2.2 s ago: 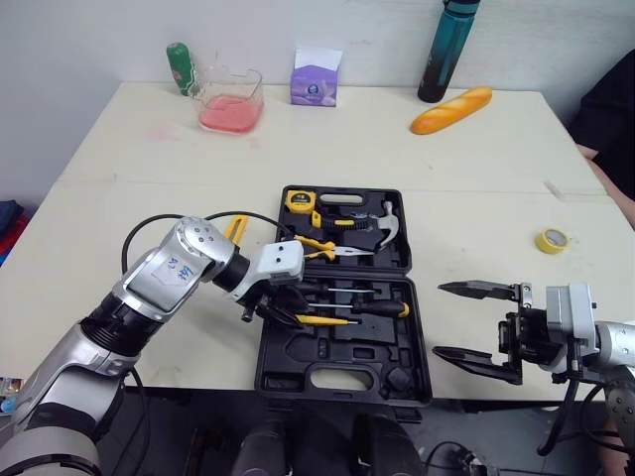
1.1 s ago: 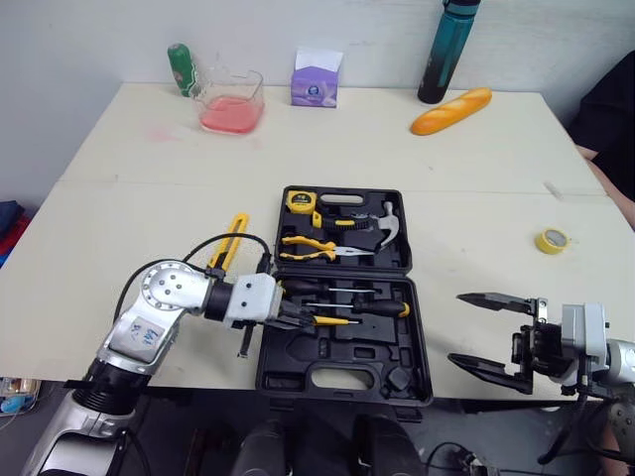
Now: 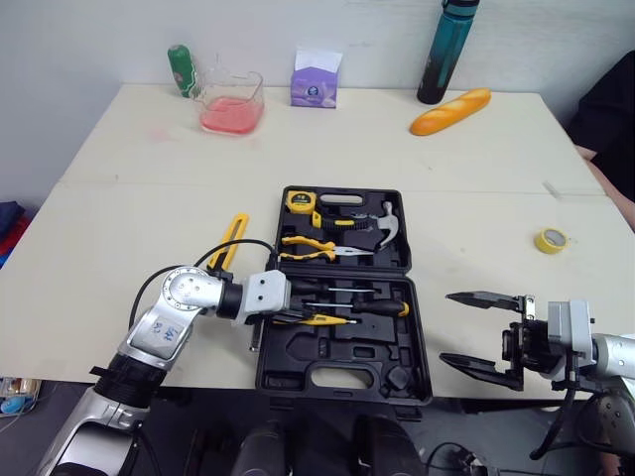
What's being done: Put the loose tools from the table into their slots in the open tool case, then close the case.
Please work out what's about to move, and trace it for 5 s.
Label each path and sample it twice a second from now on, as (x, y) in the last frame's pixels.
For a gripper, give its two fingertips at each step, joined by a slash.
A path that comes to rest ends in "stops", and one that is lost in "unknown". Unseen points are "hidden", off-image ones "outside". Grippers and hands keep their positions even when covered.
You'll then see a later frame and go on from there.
yellow utility knife: (228, 245) (228, 245) (223, 247) (218, 249) (212, 251) (213, 250) (217, 249) (223, 247) (227, 245) (228, 244) (238, 230)
yellow tape roll: (552, 241) (552, 241) (546, 238) (540, 234) (533, 230) (534, 231) (540, 234) (546, 237) (550, 240) stops
left gripper: (313, 311)/(315, 317) (315, 311)/(316, 317) (217, 277)/(235, 302) (117, 257)/(152, 293) (33, 282)/(83, 304) (66, 271)/(112, 292) (138, 253)/(178, 267) (187, 250)/(222, 261) (212, 245)/(244, 255) (217, 244)/(241, 252) (230, 231)/(247, 242)
right gripper: (446, 297)/(440, 356) (446, 296)/(439, 354) (528, 269)/(505, 315) (602, 247)/(567, 282) (631, 250)/(598, 277) (596, 255)/(557, 285) (515, 244)/(491, 288) (462, 246)/(447, 296) (435, 247)/(424, 300) (427, 245)/(414, 299) (432, 249)/(420, 304)

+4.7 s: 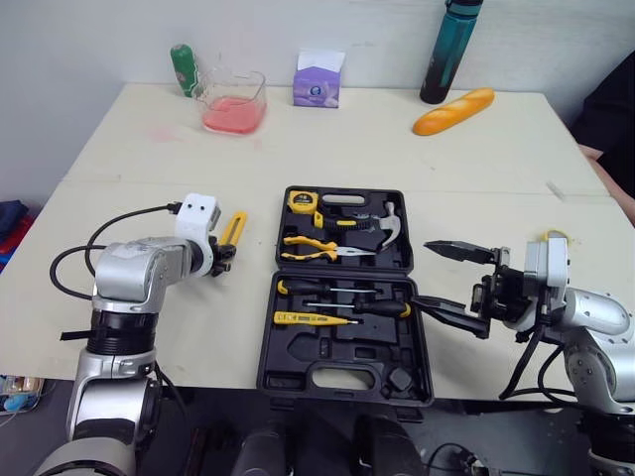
yellow utility knife: (228, 244) (245, 220) (318, 290) (344, 348) stops
left gripper: (218, 245)/(236, 251) (238, 221)/(254, 236) (308, 279)/(310, 309) (334, 332)/(334, 365) (332, 337)/(335, 366) (328, 334)/(332, 362) (332, 322)/(330, 361) (344, 305)/(338, 346) (338, 302)/(328, 350) (358, 337)/(355, 344) (354, 345)/(351, 351)
right gripper: (424, 244)/(411, 298) (438, 253)/(426, 307) (471, 278)/(462, 335) (488, 301)/(484, 362) (493, 313)/(491, 376) (495, 319)/(492, 382) (490, 316)/(487, 378) (484, 308)/(480, 369) (484, 301)/(478, 362) (484, 303)/(479, 364) (483, 308)/(477, 368)

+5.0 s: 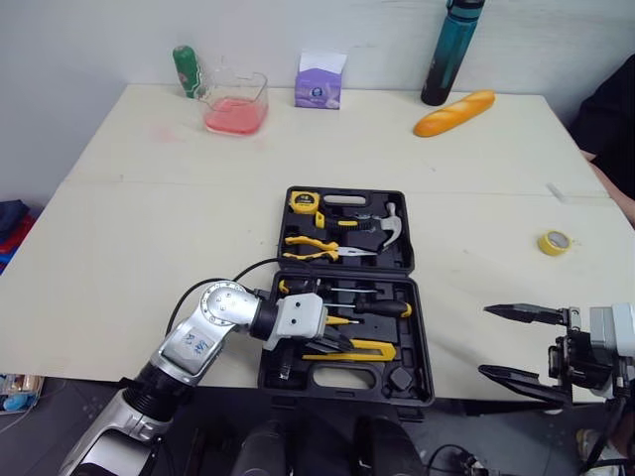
yellow utility knife: (342, 350) (339, 351) (339, 351) (341, 351) (337, 351) (332, 351) stops
yellow tape roll: (555, 243) (550, 243) (550, 243) (553, 244) (546, 240) (538, 235) (538, 232) (539, 229) (540, 228) (526, 230) (512, 229)
yellow voltage tester pen: (315, 319) (315, 319) (315, 319) (315, 321) (311, 321) (306, 322) stops
left gripper: (354, 345)/(351, 351) (349, 345)/(346, 352) (350, 345)/(347, 352) (244, 282)/(257, 315) (110, 261)/(148, 291) (79, 255)/(125, 279) (188, 226)/(219, 268) (253, 219)/(277, 270) (266, 231)/(292, 284) (264, 232)/(290, 285) (269, 236)/(291, 293)
right gripper: (483, 308)/(477, 368) (482, 308)/(476, 368) (484, 303)/(475, 361) (586, 254)/(545, 289) (631, 239)/(607, 266) (633, 236)/(622, 260) (590, 226)/(563, 250) (550, 223)/(517, 246) (535, 222)/(506, 241) (520, 224)/(484, 239) (503, 227)/(493, 231)

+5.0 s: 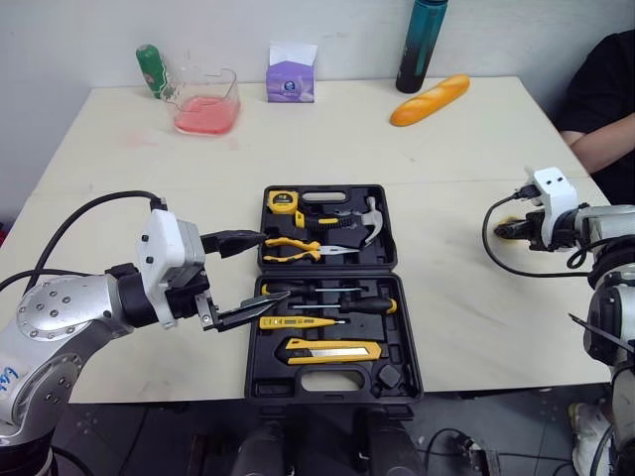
yellow tape roll: (512, 229) (498, 262) (484, 294) (472, 321) (468, 326) (468, 327) (468, 327) (468, 326) (448, 332) (414, 341) (398, 363)
left gripper: (269, 236)/(291, 293) (276, 244)/(295, 303) (284, 252)/(299, 314) (290, 259)/(301, 323) (291, 262)/(297, 325) (297, 263)/(302, 326) (298, 265)/(303, 329) (298, 267)/(303, 333) (295, 280)/(299, 347) (290, 299)/(292, 368) (286, 312)/(290, 380)
right gripper: (503, 227)/(493, 231) (492, 261)/(484, 268) (481, 294)/(474, 305) (476, 322)/(473, 339) (495, 328)/(505, 361) (477, 324)/(495, 375) (469, 323)/(486, 374) (467, 324)/(479, 370) (445, 329)/(456, 365) (410, 337)/(422, 361) (394, 357)/(407, 375)

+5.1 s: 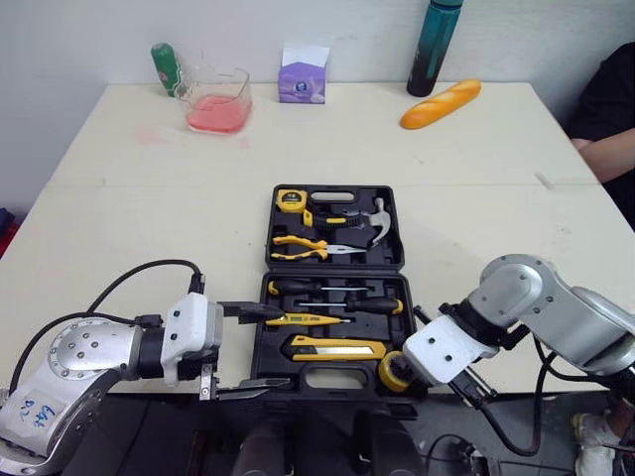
left gripper: (286, 313)/(291, 381) (284, 316)/(290, 383) (283, 316)/(290, 383) (282, 319)/(286, 386) (280, 321)/(282, 389) (279, 324)/(278, 392) (266, 321)/(269, 387) (243, 304)/(253, 362) (210, 268)/(225, 296) (244, 275)/(247, 280) (261, 272)/(261, 279)
right gripper: (394, 365)/(407, 382) (393, 367)/(407, 384) (393, 369)/(413, 392) (389, 371)/(404, 389) (386, 373)/(393, 385) (382, 375)/(381, 381) (381, 372)/(380, 379) (394, 350)/(394, 357) (420, 279)/(420, 285) (402, 277)/(401, 283) (393, 269)/(394, 276)

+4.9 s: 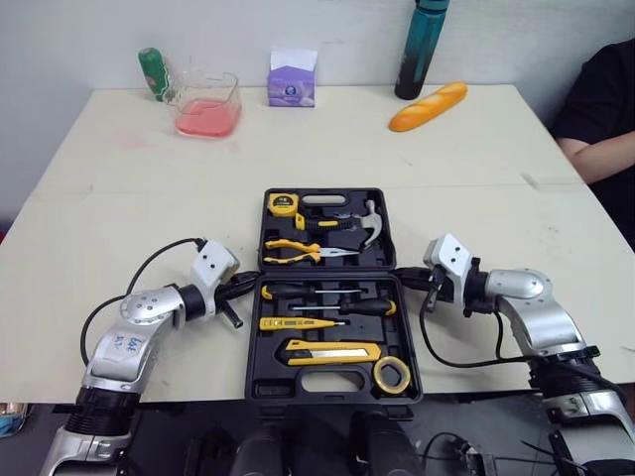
yellow utility knife: (328, 352) (331, 343) (330, 336) (330, 336) (330, 336) (330, 336) (331, 336) (332, 331) (331, 319) (321, 297) (313, 291)
yellow tape roll: (392, 376) (394, 360) (392, 353) (394, 353) (394, 353) (394, 353) (395, 353) (395, 348) (394, 336) (379, 316) (368, 310)
yellow voltage tester pen: (302, 323) (304, 315) (304, 310) (304, 310) (304, 310) (304, 310) (304, 310) (305, 305) (305, 295) (299, 273) (292, 267)
black tool case: (332, 300) (333, 292) (332, 288) (332, 288) (332, 288) (332, 288) (333, 287) (334, 281) (334, 268) (327, 230) (320, 238)
left gripper: (260, 273)/(260, 280) (263, 270)/(262, 278) (249, 261)/(255, 273) (205, 246)/(235, 268) (248, 240)/(254, 252) (274, 238)/(266, 243) (276, 238)/(268, 243) (278, 234)/(270, 239) (279, 227)/(271, 233) (271, 201)/(263, 203) (256, 208)/(250, 204)
right gripper: (394, 271)/(395, 278) (391, 264)/(393, 272) (398, 255)/(394, 266) (428, 238)/(406, 260) (399, 232)/(394, 244) (380, 230)/(385, 235) (377, 230)/(383, 235) (379, 225)/(385, 231) (380, 214)/(386, 220) (383, 197)/(390, 198) (386, 211)/(394, 207)

